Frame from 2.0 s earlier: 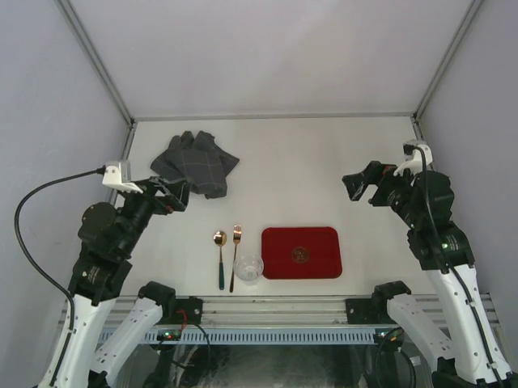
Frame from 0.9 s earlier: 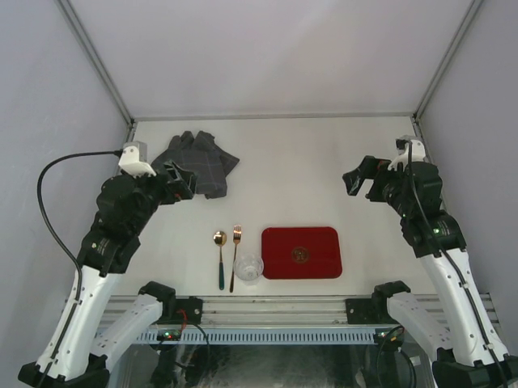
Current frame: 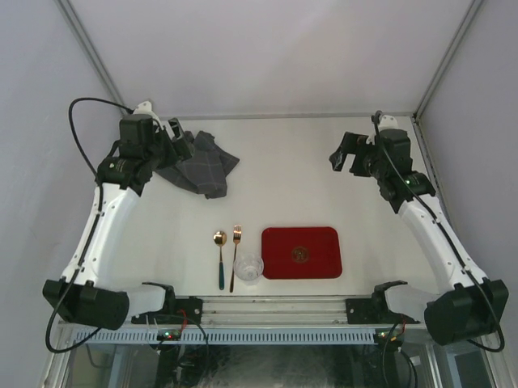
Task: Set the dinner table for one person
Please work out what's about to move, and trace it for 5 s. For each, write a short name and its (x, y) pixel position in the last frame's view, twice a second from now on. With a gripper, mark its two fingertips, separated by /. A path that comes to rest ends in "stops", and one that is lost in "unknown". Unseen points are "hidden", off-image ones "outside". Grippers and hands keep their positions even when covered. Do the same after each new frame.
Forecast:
dark grey checked cloth: (197, 165) (197, 165) (197, 165) (197, 165) (197, 165) (197, 165) (197, 165) (197, 166) (201, 166) (211, 167) (234, 176)
robot's left gripper: (166, 156)/(191, 147) (182, 155)/(204, 147) (187, 167)/(209, 160) (182, 172)/(204, 165) (179, 172)/(201, 164) (178, 173)/(200, 165) (178, 173)/(200, 165) (180, 173)/(197, 167) (191, 172)/(191, 172) (193, 173)/(193, 173) (199, 179)/(199, 179)
robot's right gripper: (331, 157)/(359, 161) (318, 149)/(344, 151) (274, 148)/(295, 146) (235, 163)/(253, 159) (213, 189)/(228, 185) (212, 193)/(229, 189) (213, 186)/(229, 181) (218, 187)/(221, 186) (230, 187)/(230, 187) (245, 172)/(245, 172) (273, 193)/(274, 193)

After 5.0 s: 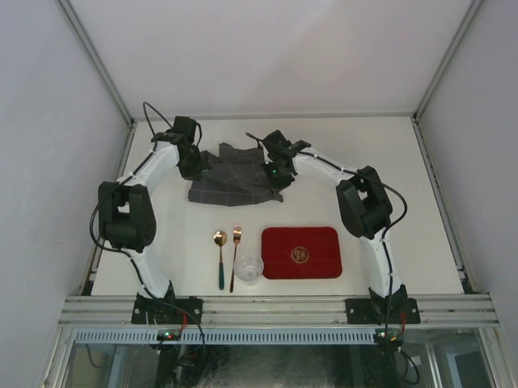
robot's left gripper: (199, 179)/(200, 179) (202, 170)/(213, 166) (204, 168)/(218, 163) (202, 174)/(216, 170) (199, 176)/(213, 171) stops
robot's right gripper: (274, 193)/(274, 192) (272, 190)/(272, 190) (269, 191)/(273, 189) (261, 176)/(274, 171) (256, 163)/(269, 159) (255, 167)/(267, 164) (252, 167)/(266, 163) (252, 166)/(269, 159) (249, 167)/(266, 160) (250, 166)/(265, 159) (251, 170)/(265, 165)

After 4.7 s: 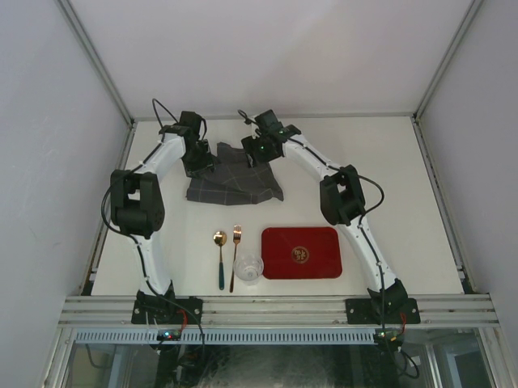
dark grey checked cloth: (235, 177) (235, 177) (235, 177) (237, 175) (240, 174) (242, 174) (245, 175) stops
robot's left gripper: (200, 177)/(212, 173) (200, 177)/(212, 173) (203, 176)/(209, 174) (203, 172)/(209, 170) (201, 164)/(215, 160) (202, 164)/(217, 158) (196, 160)/(212, 153) (198, 161)/(214, 152) (205, 163)/(218, 154) (210, 159)/(214, 157) (212, 159)/(212, 159)
robot's right gripper: (250, 166)/(264, 161) (254, 169)/(261, 166) (258, 169)/(259, 168) (260, 148)/(260, 148) (275, 161)/(275, 161) (281, 161)/(281, 161) (287, 158)/(288, 158) stops

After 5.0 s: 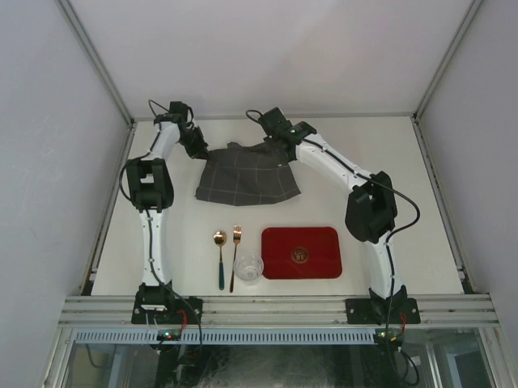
dark grey checked cloth: (247, 175) (247, 168) (250, 154) (253, 140) (266, 146) (279, 156) (287, 161) (294, 165) (302, 168) (307, 176) (308, 178)
robot's left gripper: (212, 159)/(212, 159) (202, 140)/(202, 140) (196, 128)/(196, 128) (200, 126)/(200, 126) (221, 140)/(221, 140) (260, 162)/(260, 162) (292, 190)/(292, 190) (301, 199)/(301, 199) (307, 210)/(307, 210) (305, 212)/(308, 214) (297, 201)/(299, 202)
robot's right gripper: (286, 159)/(286, 159) (289, 150)/(289, 150) (294, 132)/(294, 132) (307, 104)/(307, 104) (318, 115)/(319, 115) (331, 123)/(332, 123) (341, 137)/(341, 137) (357, 153)/(358, 153) (364, 153)/(365, 153) (358, 154)/(369, 155) (357, 148)/(380, 151)

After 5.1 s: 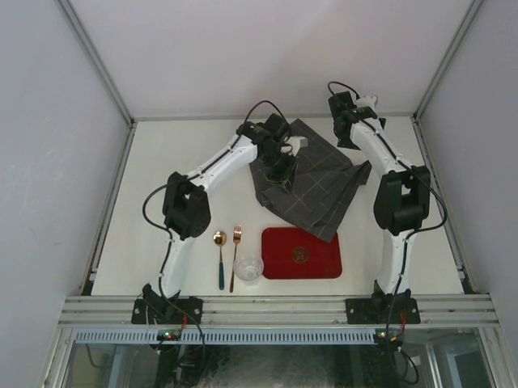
dark grey checked cloth: (308, 179) (308, 179) (308, 179) (308, 179) (309, 180) (311, 181) (302, 182) (285, 182) (280, 179) (280, 176) (277, 175)
robot's left gripper: (290, 194)/(293, 194) (257, 158)/(262, 158) (256, 167)/(260, 167) (257, 176)/(262, 175) (260, 184)/(265, 183) (262, 185)/(263, 185) (251, 189)/(252, 189) (232, 189)/(232, 188) (231, 191)/(231, 191) (237, 201)/(237, 201) (244, 200)/(244, 200)
robot's right gripper: (355, 147)/(378, 150) (314, 145)/(337, 148) (294, 159)/(316, 161) (294, 178)/(317, 178) (299, 183)/(322, 182) (309, 186)/(333, 187) (309, 181)/(334, 183) (309, 178)/(335, 181) (305, 169)/(329, 171) (300, 151)/(322, 156) (298, 141)/(319, 149)

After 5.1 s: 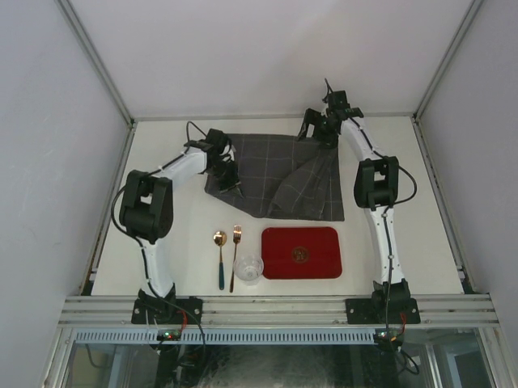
robot's left gripper: (243, 197)/(243, 197) (236, 168)/(236, 168) (231, 178)/(231, 178) (230, 180)/(230, 180) (230, 180)/(230, 180) (230, 181)/(230, 181) (230, 181)/(230, 181) stops
robot's right gripper: (298, 140)/(318, 148) (304, 119)/(328, 124) (316, 164)/(341, 168) (310, 185)/(331, 186) (314, 198)/(328, 199) (308, 201)/(322, 202) (302, 210)/(316, 209) (304, 215)/(314, 215) stops

